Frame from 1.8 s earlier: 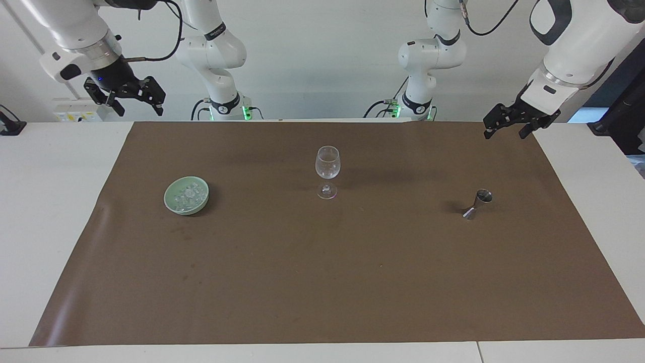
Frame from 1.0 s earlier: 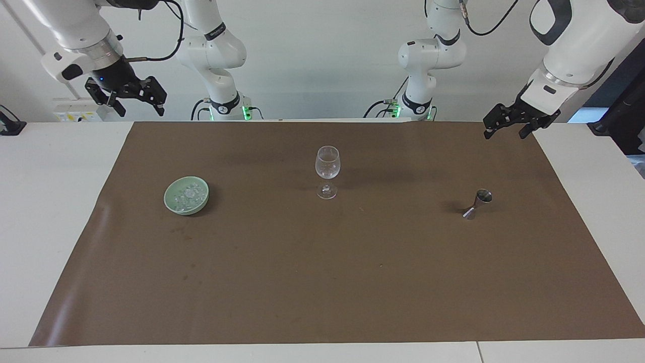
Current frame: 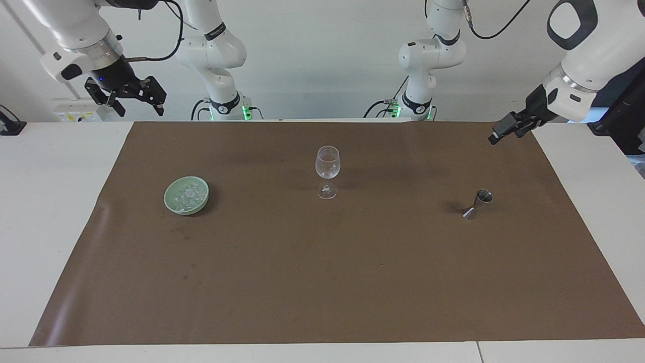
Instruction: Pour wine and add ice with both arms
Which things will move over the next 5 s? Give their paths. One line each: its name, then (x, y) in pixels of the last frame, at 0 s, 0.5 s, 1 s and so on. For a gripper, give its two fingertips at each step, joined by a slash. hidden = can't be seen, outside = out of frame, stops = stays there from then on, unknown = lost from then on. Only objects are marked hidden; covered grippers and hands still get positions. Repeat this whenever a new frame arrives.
metal jigger: (477, 205) (477, 205) (477, 205) (477, 205) (477, 205) (477, 205) (476, 203) (477, 199) (469, 176) (410, 148) (369, 145)
robot's left gripper: (491, 140)/(517, 135) (519, 180)/(516, 160) (518, 207)/(507, 183) (511, 224)/(496, 200) (496, 223)/(481, 200) (482, 216)/(466, 194) (478, 213)/(467, 199) (475, 208)/(471, 203) (467, 184)/(463, 178) (409, 153)/(407, 147) (366, 152)/(366, 147)
robot's right gripper: (124, 113)/(160, 113) (124, 113)/(160, 113) (124, 113)/(160, 113) (124, 113)/(160, 113) (124, 113)/(160, 113) (124, 113)/(160, 113) (124, 113)/(160, 113) (124, 113)/(160, 113) (124, 113)/(160, 113) (125, 119)/(162, 118) (149, 156)/(182, 154)

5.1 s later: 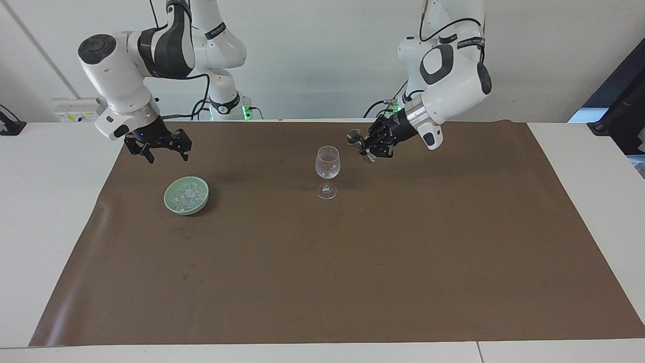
metal jigger: (360, 145) (355, 151) (353, 153) (354, 154) (351, 152) (351, 152) (346, 151) (351, 153) (367, 160) (393, 168) (434, 185)
robot's left gripper: (361, 154)/(361, 148) (356, 159)/(355, 154) (353, 160)/(353, 155) (355, 161)/(355, 156) (351, 158)/(353, 154) (353, 158)/(355, 154) (348, 157)/(350, 153) (348, 158)/(350, 155) (360, 164)/(361, 159) (394, 176)/(394, 171) (435, 193)/(433, 187)
robot's right gripper: (154, 162)/(185, 159) (167, 183)/(192, 182) (175, 193)/(194, 192) (182, 191)/(198, 191) (182, 190)/(198, 190) (181, 192)/(196, 192) stops

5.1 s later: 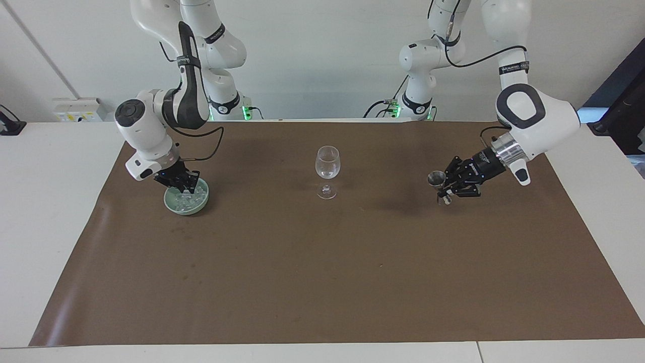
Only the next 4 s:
metal jigger: (439, 187) (464, 201) (483, 210) stops
clear ice cube: (187, 192) (201, 173) (301, 140) (331, 145) (330, 157) (329, 170) stops
robot's left gripper: (439, 195)/(437, 190) (464, 210)/(461, 205) (484, 219)/(479, 214) (483, 219)/(478, 214) (496, 223)/(479, 205) (508, 214)/(490, 193) (512, 202)/(511, 185) (496, 174)/(514, 165) (480, 162)/(511, 159)
robot's right gripper: (184, 192)/(192, 192) (197, 170)/(205, 171) (305, 132)/(314, 132) (332, 144)/(340, 145) (328, 145)/(337, 146) (316, 146)/(336, 149) (236, 144)/(268, 145) (162, 144)/(196, 144) (134, 132)/(169, 131)

